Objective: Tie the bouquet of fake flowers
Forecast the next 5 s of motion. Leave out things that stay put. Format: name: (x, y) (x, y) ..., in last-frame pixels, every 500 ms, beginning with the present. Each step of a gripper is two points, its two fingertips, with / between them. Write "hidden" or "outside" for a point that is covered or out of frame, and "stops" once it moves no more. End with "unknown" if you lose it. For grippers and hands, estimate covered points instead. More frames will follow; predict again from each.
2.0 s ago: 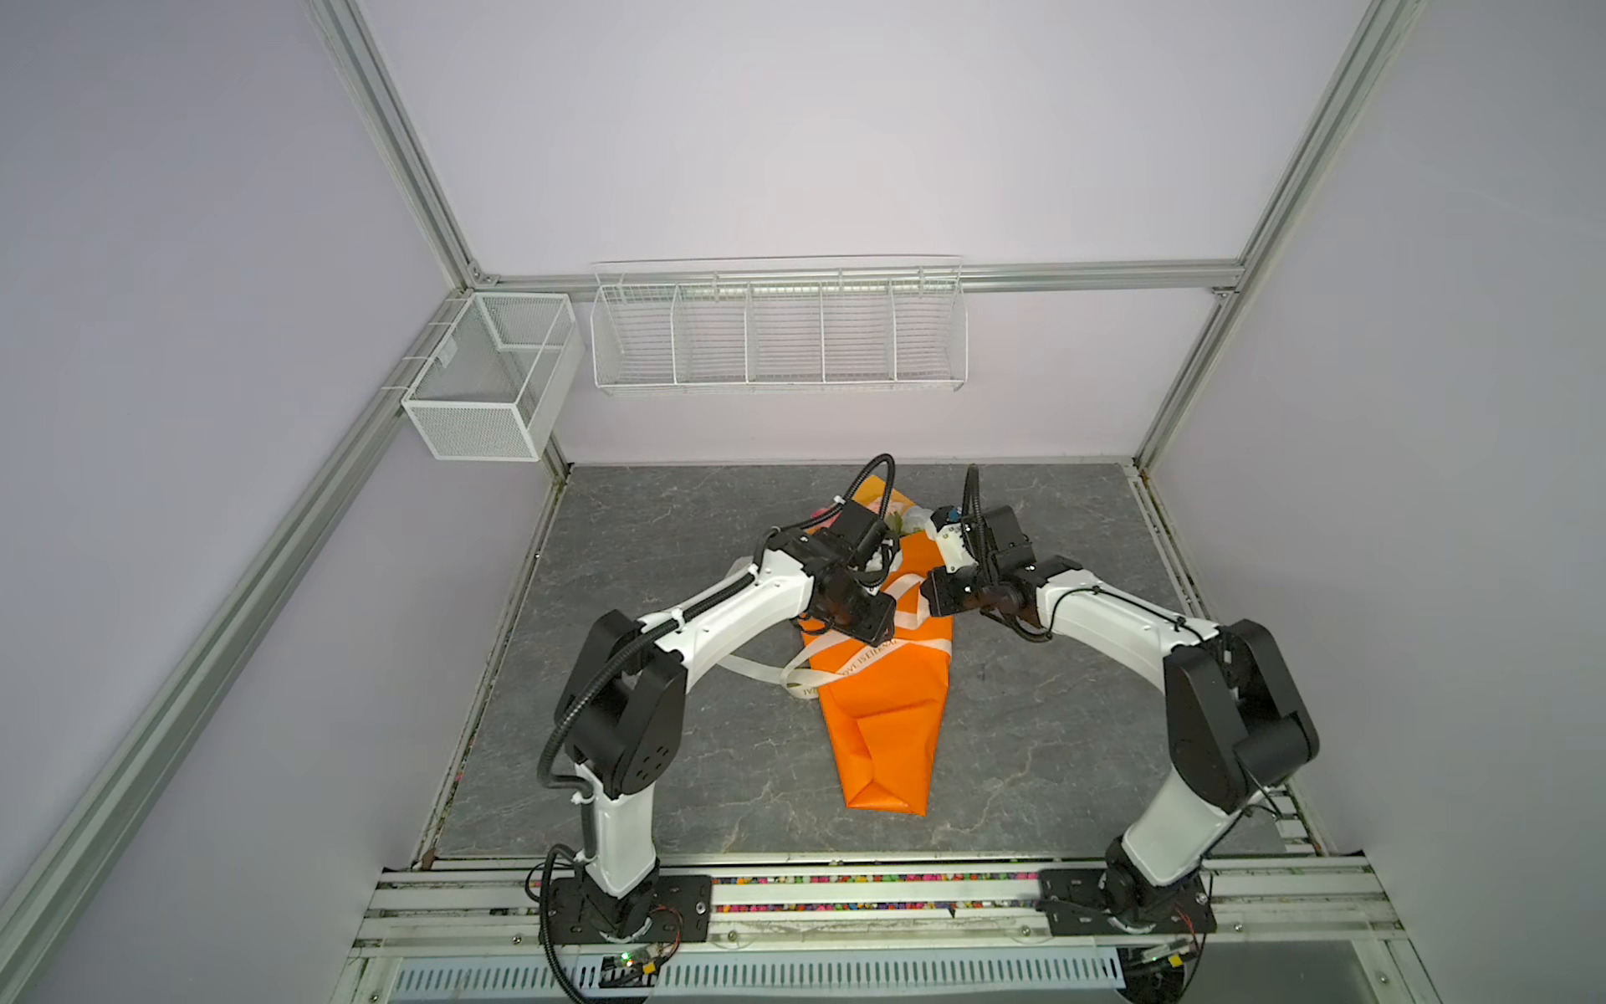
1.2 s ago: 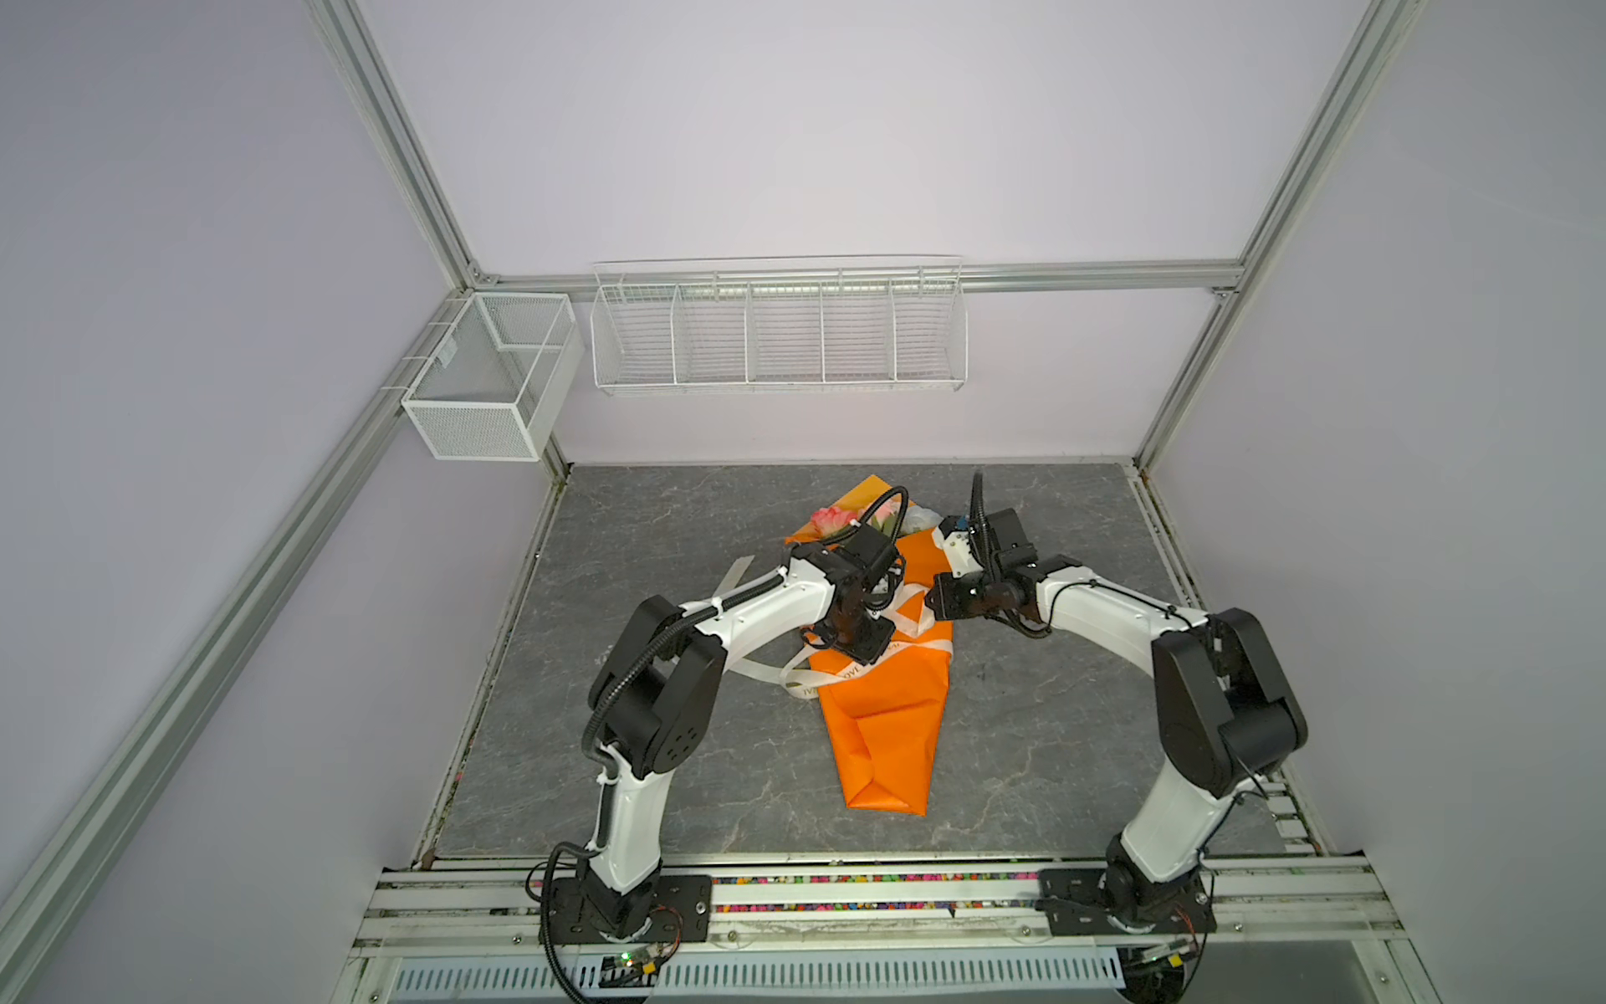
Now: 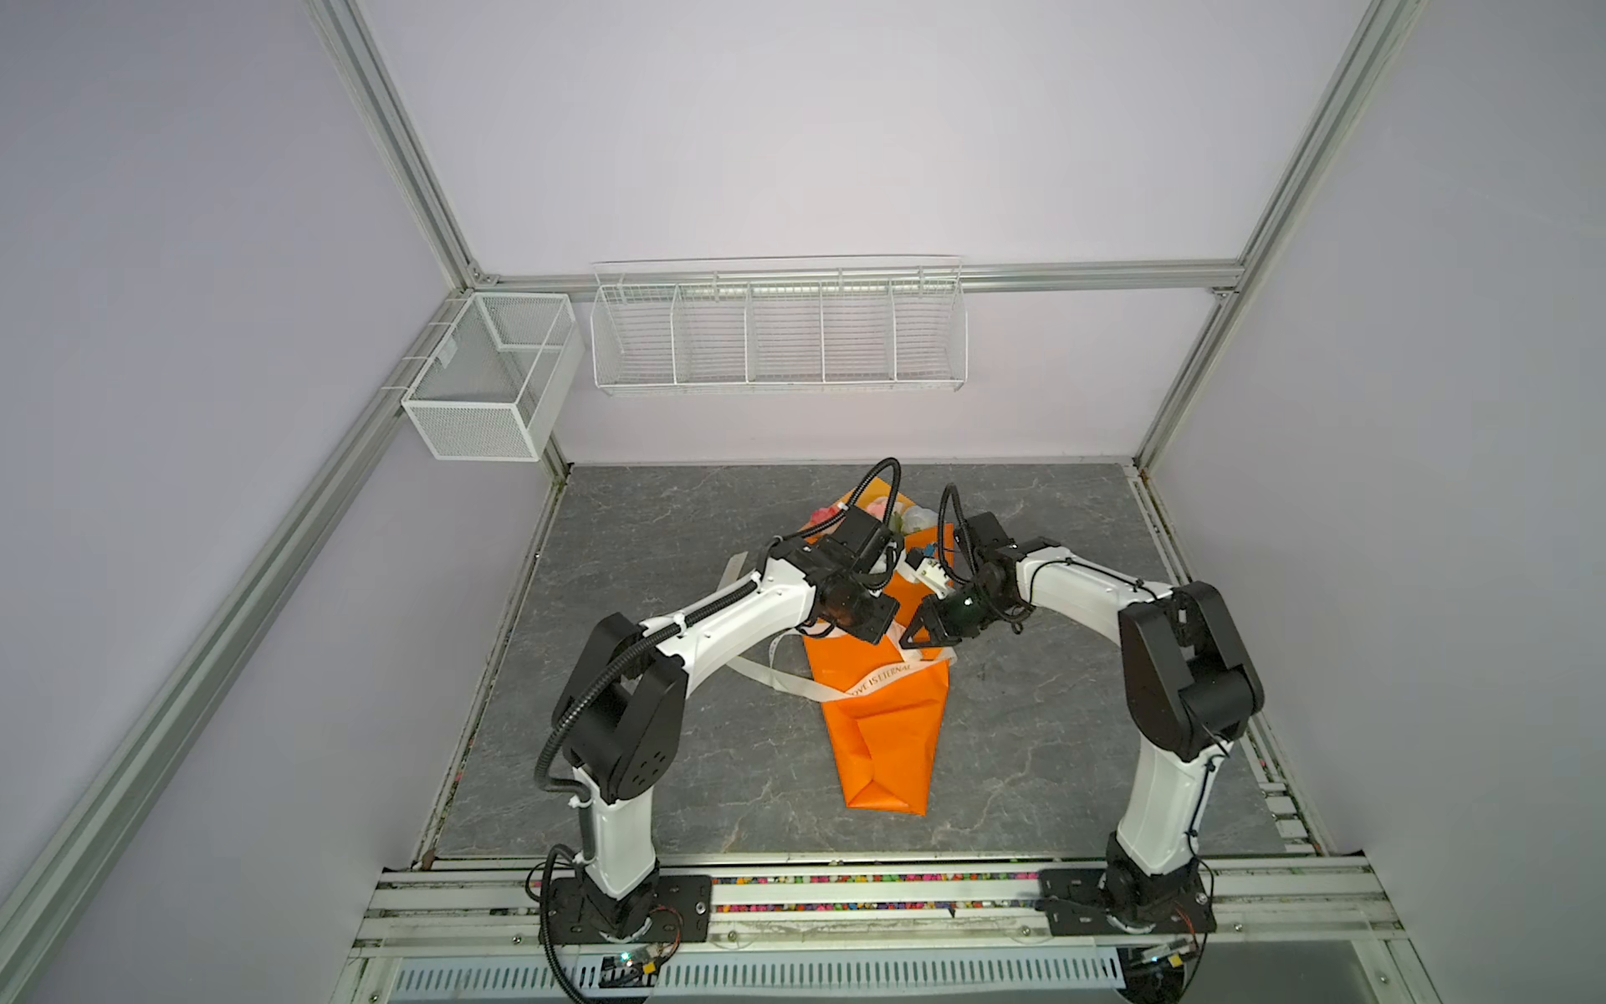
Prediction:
robot's left gripper: (880, 624)/(881, 625) (866, 657)/(894, 673) (867, 685)/(880, 693) (879, 659)/(881, 660) (881, 637)/(882, 638) (882, 629)/(884, 630) (881, 632)/(883, 633) (879, 636)/(883, 639) (789, 627)/(832, 632) (696, 669)/(734, 653) (709, 658)/(723, 652)
robot's right gripper: (902, 646)/(904, 646) (911, 635)/(912, 635) (910, 634)/(911, 634) (900, 635)/(902, 636) (901, 659)/(907, 659) (942, 613)/(961, 611) (903, 657)/(923, 652) (904, 665)/(907, 664) (912, 670)/(913, 670) stops

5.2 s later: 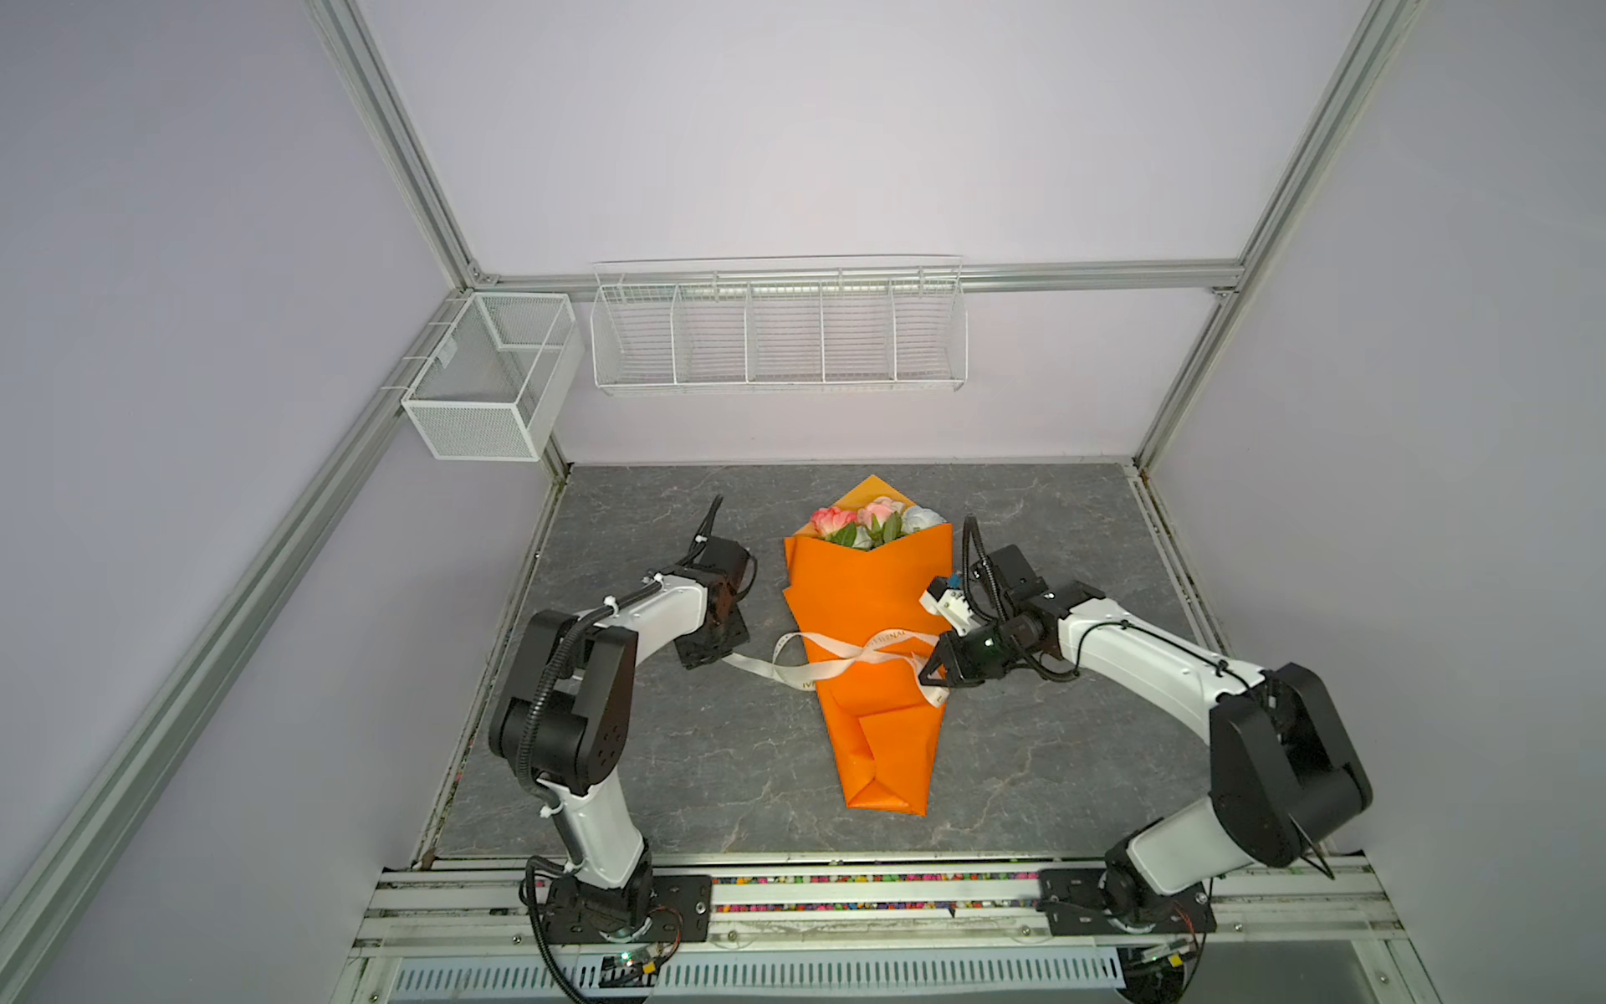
cream ribbon: (836, 655) (864, 657) (880, 650) (889, 638) (894, 636) (894, 649) (889, 663) stops
robot's left gripper: (714, 651)/(716, 651) (706, 610)/(707, 609) (698, 609)/(700, 608) (672, 604)/(674, 603) (642, 624)/(644, 623) (588, 689)/(589, 688) (570, 707)/(571, 705) (549, 678)/(592, 632) (753, 653)/(792, 631) (820, 644)/(852, 621) (849, 600)/(874, 581)
robot's right gripper: (921, 681)/(923, 681) (985, 676)/(987, 676) (1063, 637)/(1065, 637) (1101, 599)/(1103, 599) (1156, 606)/(1159, 606) (1189, 620)/(1192, 620) (1179, 621)/(1181, 621) (1096, 580)/(1144, 597) (937, 664)/(965, 668) (894, 697)/(917, 698) (876, 682)/(899, 686)

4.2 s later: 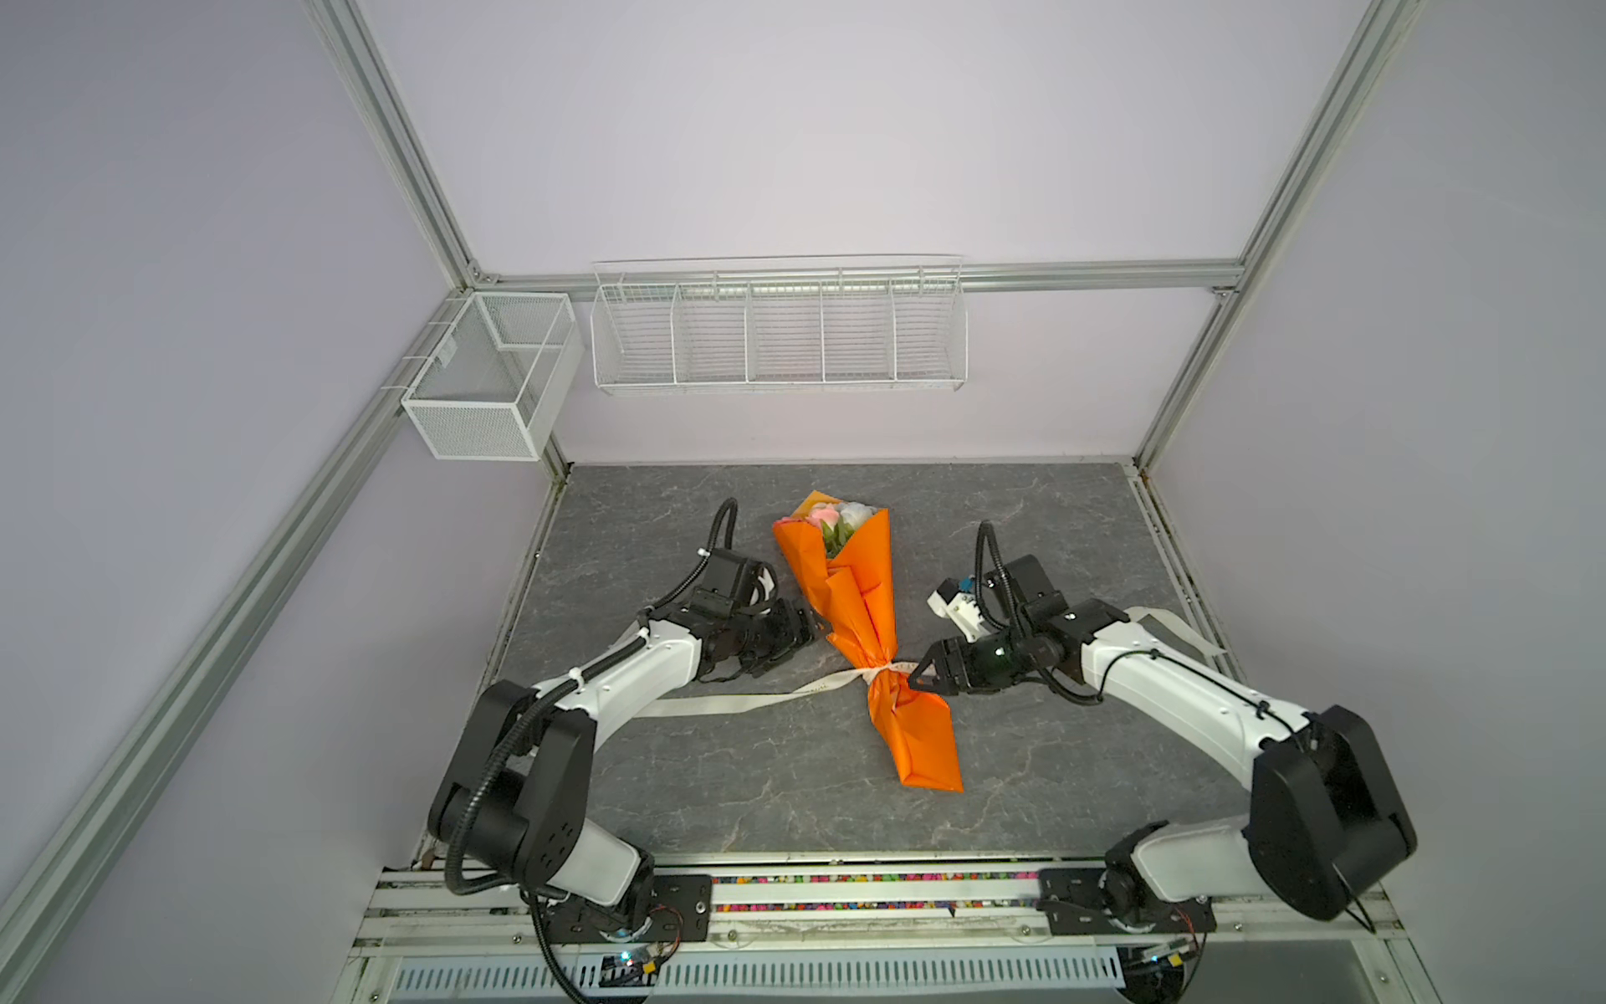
robot's left gripper: (793, 654)/(829, 630) (833, 624)/(861, 602) (838, 605)/(868, 585) (774, 643)/(813, 639) (751, 663)/(793, 677) (763, 662)/(795, 692) (769, 661)/(794, 693) (773, 675)/(791, 700) (777, 690)/(782, 696) (807, 639)/(812, 643) (771, 672)/(789, 695)
robot's right gripper: (910, 684)/(936, 684) (885, 697)/(907, 699) (887, 665)/(913, 667) (949, 669)/(984, 670) (961, 670)/(999, 669) (966, 668)/(1007, 667) (968, 666)/(1010, 665) (968, 668)/(1010, 667) (967, 676)/(1009, 675) (954, 688)/(993, 680) (964, 664)/(1006, 653)

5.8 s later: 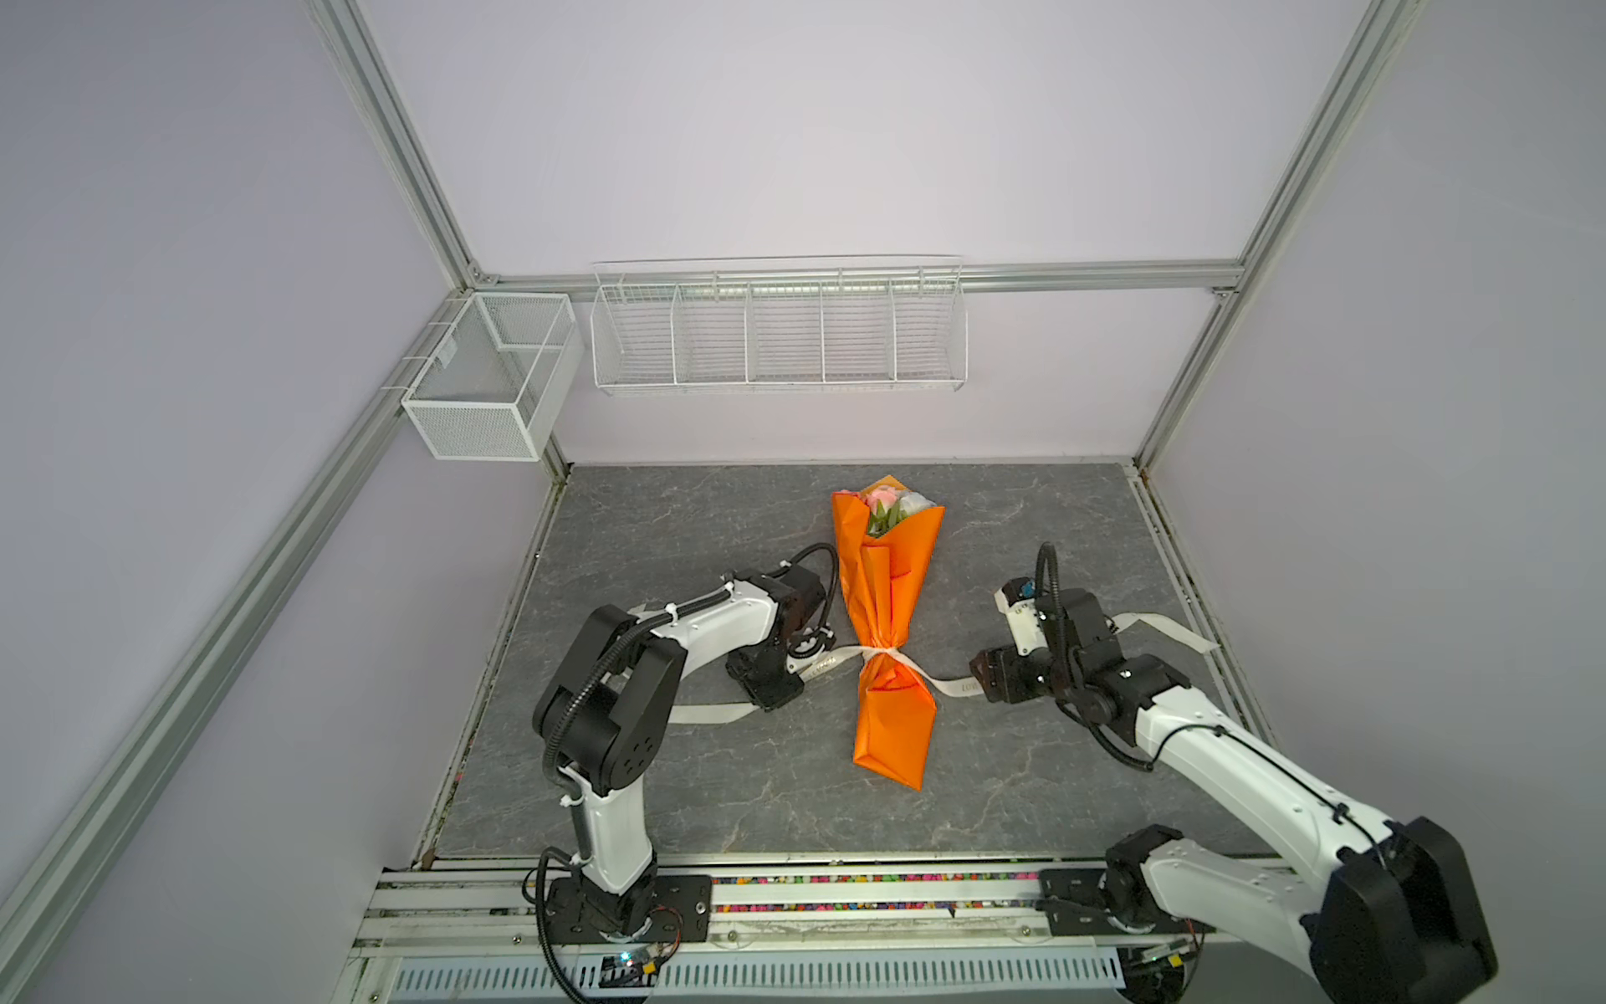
cream ribbon: (886, 663) (895, 660) (903, 658) (908, 658) (913, 659) stops
robot's left gripper: (766, 703)/(767, 705) (818, 638)/(819, 639) (852, 611)/(854, 612) (849, 612)/(850, 614) (840, 610)/(842, 611) (836, 621)/(837, 623) (839, 613)/(840, 614) (828, 611)/(839, 622) (832, 613)/(847, 631) (847, 620)/(853, 629) (857, 606)/(858, 608)
robot's right gripper: (972, 666)/(1015, 656) (947, 655)/(984, 643) (899, 651)/(927, 625) (858, 620)/(879, 585) (849, 614)/(866, 581) (862, 620)/(877, 588) (845, 628)/(854, 598) (852, 616)/(854, 612) (861, 627)/(863, 623) stops

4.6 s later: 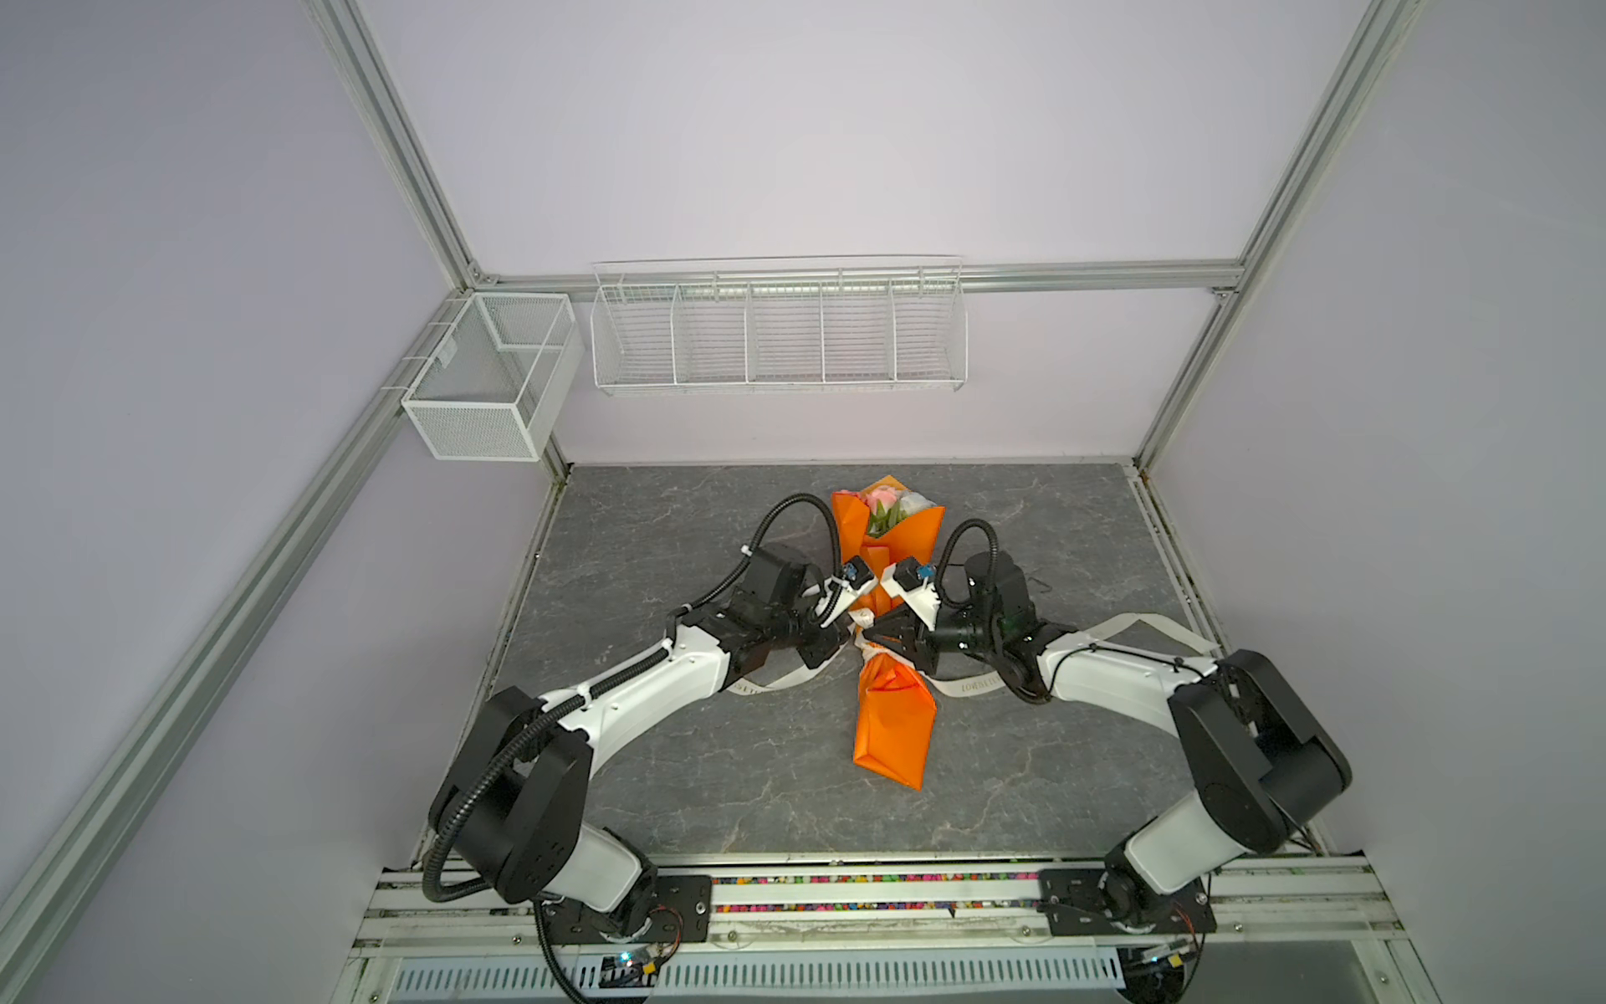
cream ribbon: (921, 658) (923, 658) (923, 663) (923, 665) (923, 665) (922, 664) (911, 656) (877, 641) (861, 645) (849, 656) (846, 658)
robot's right gripper: (863, 634)/(865, 628) (875, 643)/(884, 626) (979, 664)/(1010, 679) (1018, 667)/(1056, 689) (1031, 656)/(1065, 673) (1037, 657)/(1058, 666) (1045, 653)/(1047, 654) (892, 536)/(895, 536) (826, 590)/(844, 585) (888, 635)/(908, 613) (863, 643)/(880, 618)

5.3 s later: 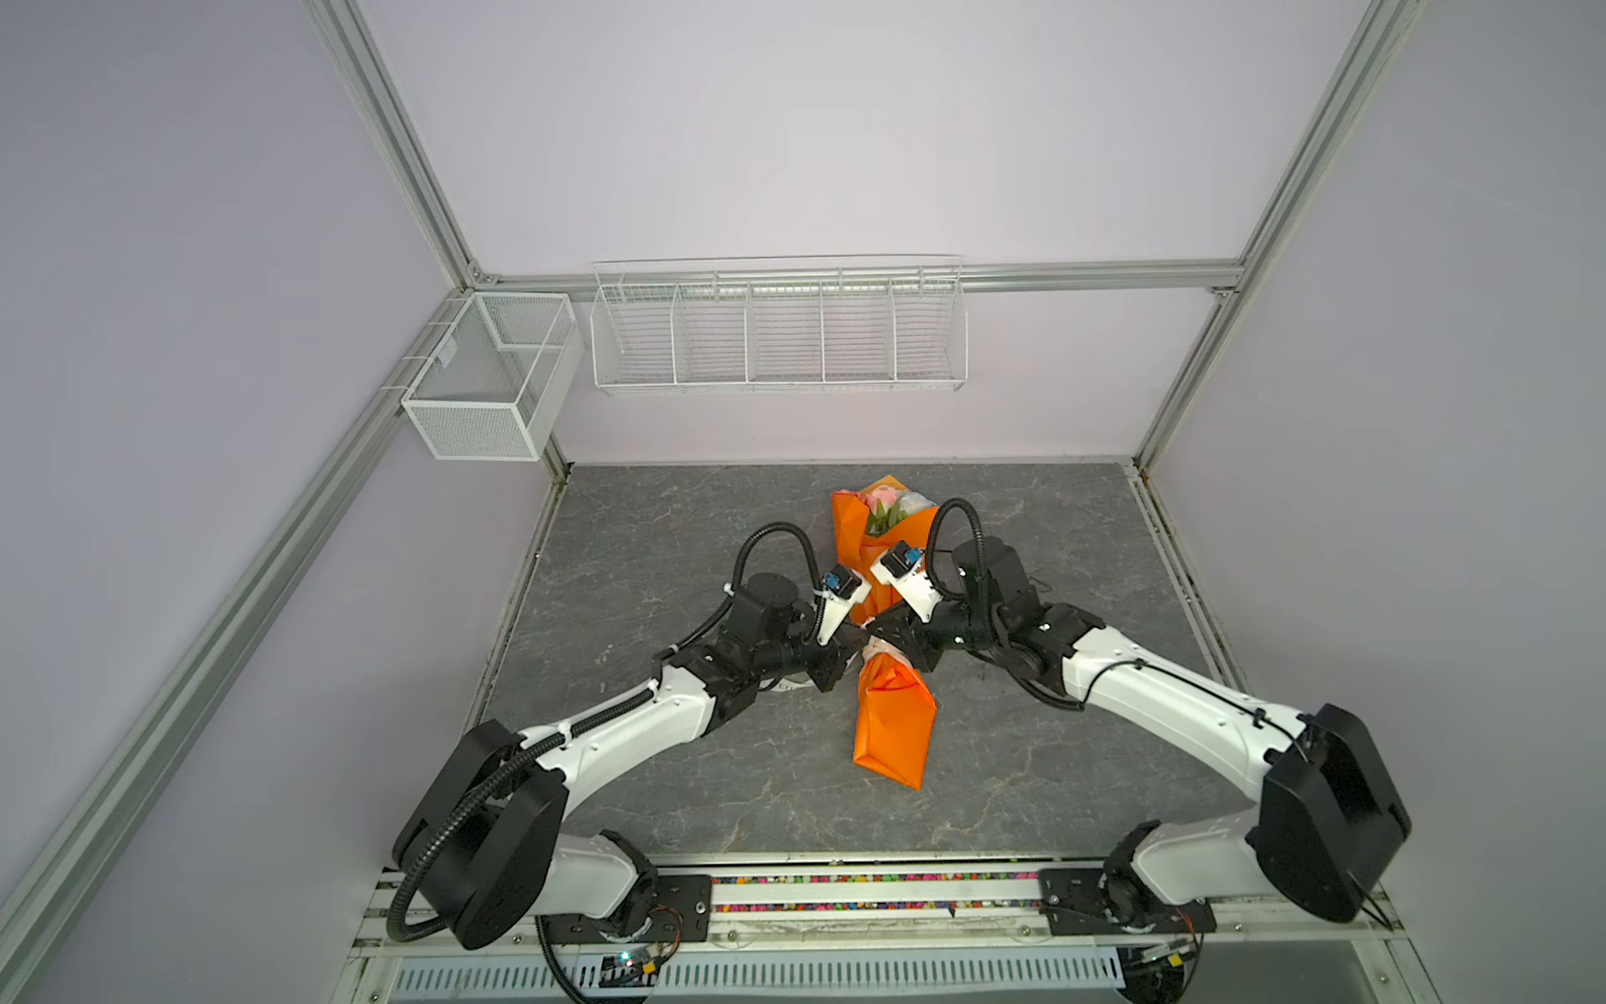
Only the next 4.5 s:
robot's left gripper: (869, 634)/(872, 638) (818, 623)/(850, 645) (803, 636)/(829, 623) (822, 664)/(846, 652) (829, 656)/(851, 642) (836, 644)/(853, 631) (826, 639)/(846, 626) (841, 630)/(857, 619) (847, 619)/(851, 616) (828, 612)/(830, 610)

